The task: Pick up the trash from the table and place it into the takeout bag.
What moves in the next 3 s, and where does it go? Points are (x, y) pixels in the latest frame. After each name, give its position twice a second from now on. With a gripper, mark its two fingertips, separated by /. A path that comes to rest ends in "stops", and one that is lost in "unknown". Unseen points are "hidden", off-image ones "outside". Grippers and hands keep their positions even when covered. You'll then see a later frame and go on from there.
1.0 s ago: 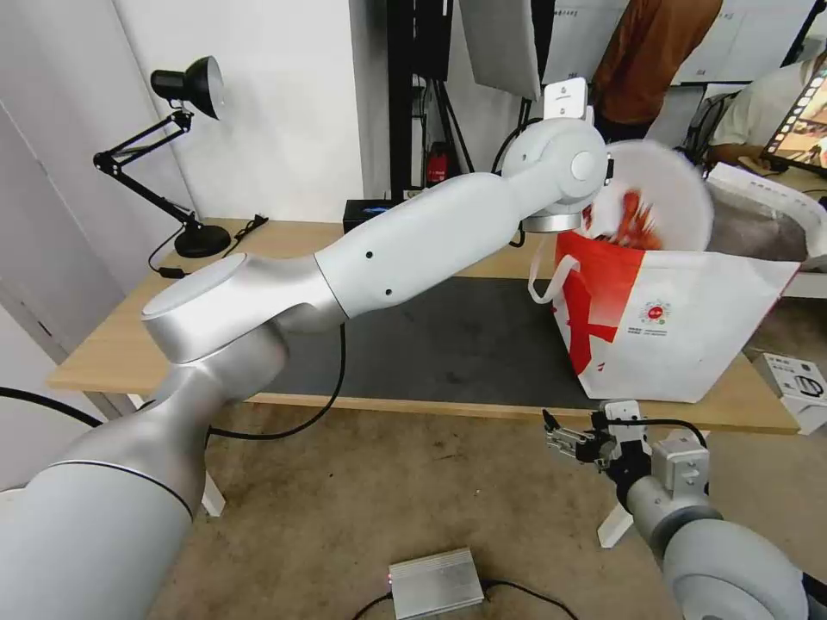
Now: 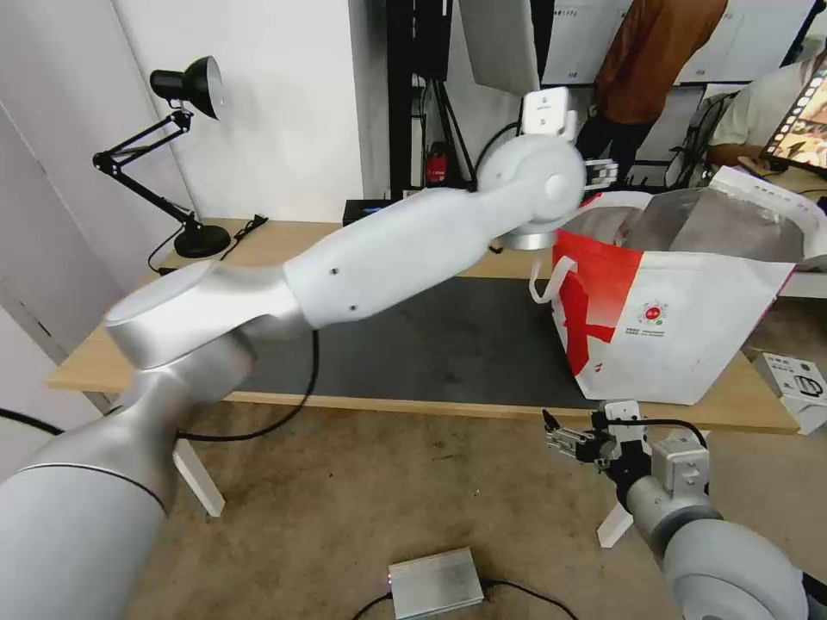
robot's left gripper: (526, 175)/(595, 171) (437, 177)/(500, 178) (346, 227)/(404, 225) (266, 283)/(326, 278) (231, 343)/(293, 334) (210, 394)/(272, 382) (213, 408)/(275, 397)

